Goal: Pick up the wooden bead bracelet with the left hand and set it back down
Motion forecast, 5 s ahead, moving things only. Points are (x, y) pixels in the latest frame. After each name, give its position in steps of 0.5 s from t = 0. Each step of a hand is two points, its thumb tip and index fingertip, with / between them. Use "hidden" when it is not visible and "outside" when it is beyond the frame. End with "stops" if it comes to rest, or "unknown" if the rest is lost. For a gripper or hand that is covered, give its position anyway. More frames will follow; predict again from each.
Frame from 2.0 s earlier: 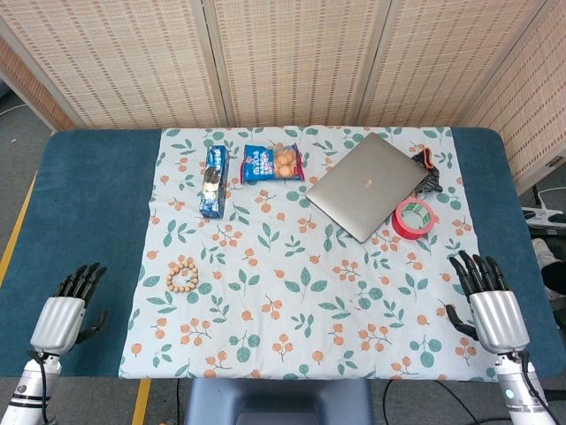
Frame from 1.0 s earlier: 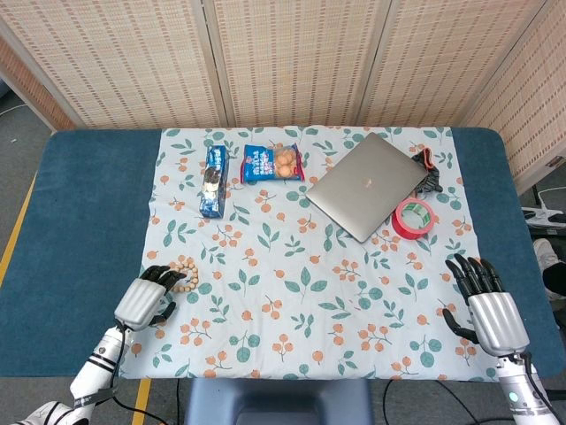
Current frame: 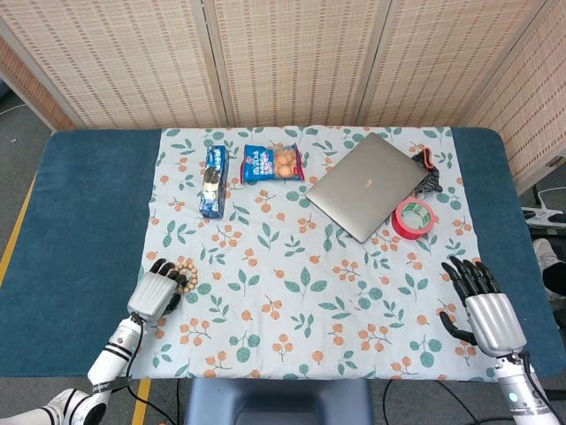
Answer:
wooden bead bracelet: (183, 277) (184, 278) (166, 266) (138, 249) (132, 236) (135, 228) (134, 224) (135, 230) (139, 229) (143, 231) (144, 232)
left robot hand: (179, 295)/(186, 281) (180, 292)/(184, 281) (164, 276)/(168, 267) (138, 257)/(142, 249) (133, 242)/(139, 236) (135, 232)/(144, 233) (134, 225)/(145, 230) (122, 216)/(149, 231) (120, 218)/(153, 230) (126, 217)/(157, 233) (144, 229)/(157, 233)
right robot hand: (441, 312)/(442, 263) (441, 312)/(441, 264) (439, 313)/(440, 265) (437, 315)/(438, 266) (434, 317)/(432, 269) (431, 320)/(428, 271) stops

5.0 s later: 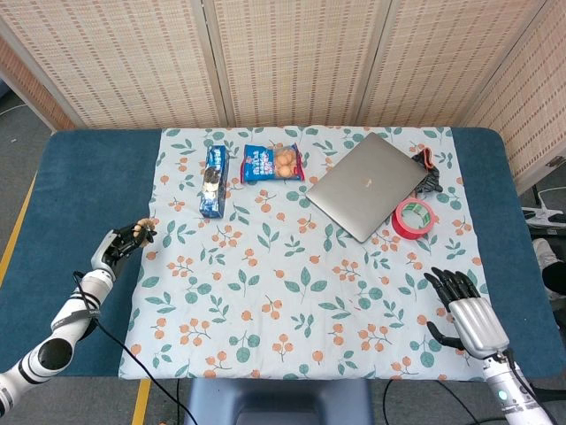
wooden bead bracelet: (144, 232) (145, 231) (147, 232) (149, 233) (151, 234) (153, 234) (153, 235) (156, 238) stops
left robot hand: (144, 229)/(157, 233) (130, 217)/(157, 232) (134, 220)/(160, 233) (143, 227)/(161, 234) (147, 230)/(163, 235) (148, 230)/(165, 235) (143, 229)/(168, 235) (150, 234)/(172, 238) (156, 239)/(175, 239) (158, 238)/(174, 238) (149, 232)/(175, 237)

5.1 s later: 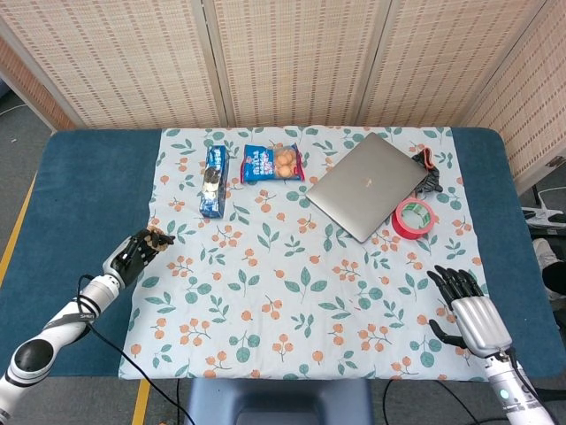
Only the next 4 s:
wooden bead bracelet: (157, 238) (159, 241) (165, 245) (162, 248) (161, 247) (153, 251) (166, 262) (181, 271) (182, 274)
left robot hand: (147, 231)/(175, 237) (146, 233)/(178, 238) (159, 240)/(184, 243) (161, 253)/(186, 247) (168, 253)/(183, 248) (167, 267)/(175, 262) (174, 285)/(183, 268) (179, 299)/(188, 268) (168, 288)/(174, 251)

